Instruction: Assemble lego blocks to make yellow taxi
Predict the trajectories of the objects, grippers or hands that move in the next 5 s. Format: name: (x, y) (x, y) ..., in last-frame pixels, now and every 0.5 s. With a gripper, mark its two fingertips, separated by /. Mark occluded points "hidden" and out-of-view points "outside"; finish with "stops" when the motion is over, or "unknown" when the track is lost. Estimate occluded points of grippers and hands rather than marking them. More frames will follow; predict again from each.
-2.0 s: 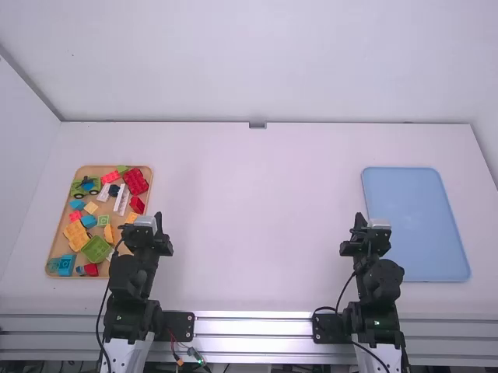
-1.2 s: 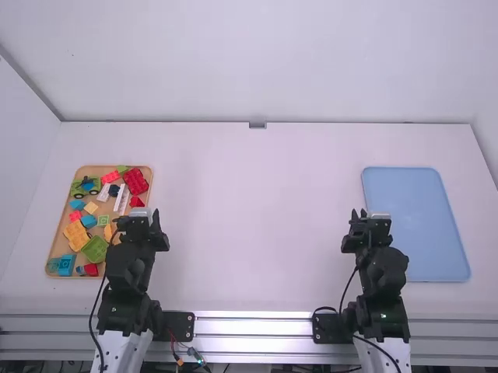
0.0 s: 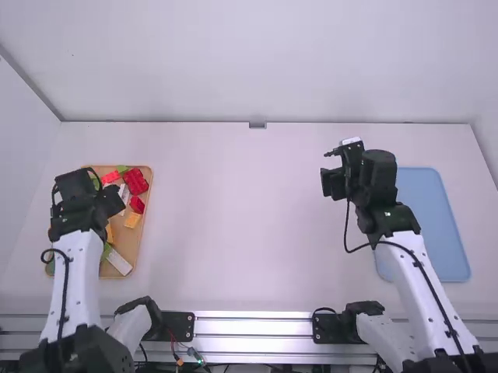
yellow wheeled car base: hidden (77, 235) (77, 235) (77, 235) (77, 235) (77, 235) (81, 229) (121, 200) (232, 194) (256, 219) (255, 224)
robot's left gripper: (82, 213)/(110, 197) (63, 234)/(93, 215) (61, 243)/(89, 224) (65, 248)/(93, 231) (67, 248)/(95, 232) (73, 247)/(94, 234) (75, 247)/(90, 235) (112, 192)/(129, 188) (228, 193)/(235, 208) (251, 210)/(251, 227) (248, 218)/(250, 234)
robot's right gripper: (322, 170)/(352, 161) (318, 161)/(351, 150) (313, 157)/(346, 145) (315, 155)/(348, 144) (316, 154)/(350, 143) (315, 155)/(349, 144) (315, 156)/(349, 144) (315, 158)/(349, 146) (314, 163)/(348, 152) (315, 170)/(351, 157) (313, 170)/(350, 155)

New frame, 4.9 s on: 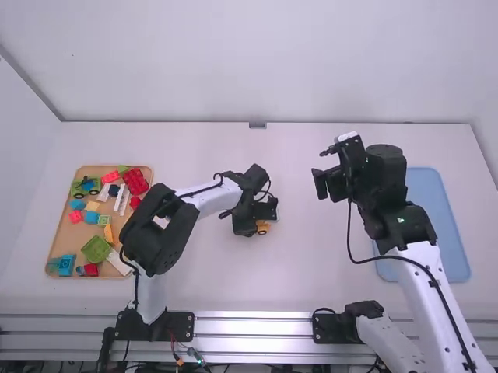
robot's left gripper: (248, 218)/(249, 234) (248, 216)/(250, 235) (246, 208)/(248, 236) (175, 160)/(201, 176) (84, 195)/(109, 173) (78, 207)/(101, 183) (83, 208)/(98, 192) (86, 211)/(99, 197) (85, 211)/(97, 198) (88, 213)/(99, 200) (89, 213)/(99, 202)

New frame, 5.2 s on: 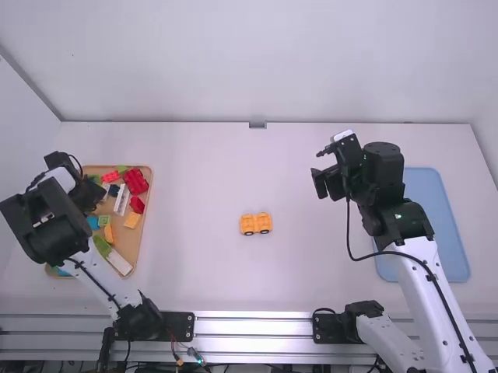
pale yellow square brick: (93, 207) (93, 207) (93, 207) (93, 207) (92, 208) hidden hidden (208, 221) hidden hidden hidden
robot's left gripper: (86, 214)/(99, 199) (83, 208)/(94, 195) (84, 214)/(93, 202) (88, 215)/(96, 205) (92, 214)/(95, 210) (88, 202)/(94, 197) (158, 197)/(163, 192) (207, 224)/(210, 218) (221, 225)/(223, 218) (222, 225)/(222, 218) (220, 238)/(223, 210)

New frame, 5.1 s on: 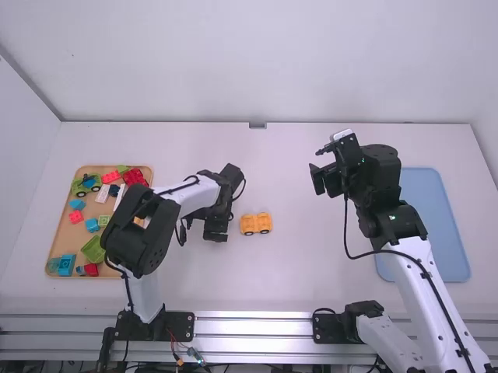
pale yellow square brick: hidden (218, 224) (218, 224) (218, 224) (218, 224) (218, 224) (218, 224) (219, 224) (227, 218) (242, 220) (248, 224)
robot's left gripper: (217, 240)/(222, 213) (197, 188)/(228, 181) (214, 166)/(228, 193) (216, 195)/(206, 225) (217, 201)/(217, 231) (219, 208)/(221, 236) (220, 216)/(220, 230) (220, 219)/(220, 228) (225, 210)/(225, 219) (248, 215)/(248, 224) (247, 222)/(248, 230)
robot's right gripper: (311, 165)/(346, 149) (311, 165)/(346, 149) (311, 164)/(346, 147) (311, 167)/(346, 152) (299, 173)/(329, 155) (283, 182)/(308, 158) (278, 184)/(302, 159) (278, 185)/(302, 160) (270, 220)/(278, 189) (266, 234)/(266, 204) (257, 237)/(257, 207)

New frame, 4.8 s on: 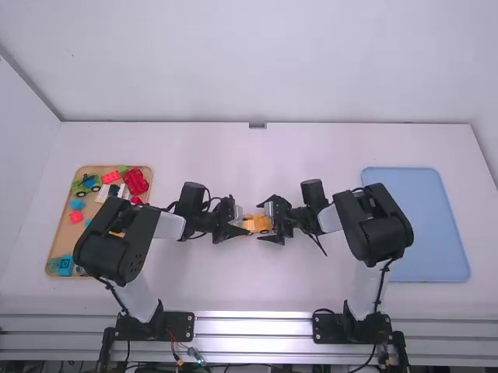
robot's left gripper: (248, 222)/(249, 230) (248, 218)/(249, 227) (249, 217)/(250, 225) (249, 218)/(249, 226) (249, 217)/(249, 225) (249, 215)/(249, 226) (249, 219)/(249, 226) (245, 208)/(249, 234) (252, 213)/(252, 213) (252, 218)/(252, 218) (250, 220)/(250, 220)

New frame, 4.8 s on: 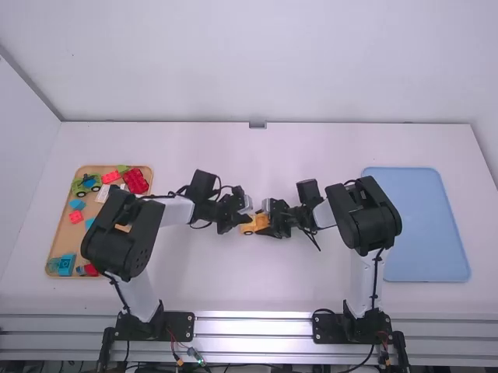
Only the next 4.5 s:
robot's left gripper: (251, 220)/(251, 220) (251, 220)/(251, 220) (245, 203)/(246, 209) (215, 162)/(230, 182) (192, 168)/(214, 176) (129, 203)/(159, 192) (112, 210)/(141, 208) (119, 213)/(136, 213) (125, 216)/(139, 217) (128, 224)/(141, 222)
robot's right gripper: (257, 230)/(257, 214) (257, 230)/(257, 214) (256, 228)/(257, 212) (256, 231)/(259, 205) (271, 231)/(278, 204) (276, 215)/(286, 185) (277, 208)/(288, 178) (276, 205)/(289, 175) stops

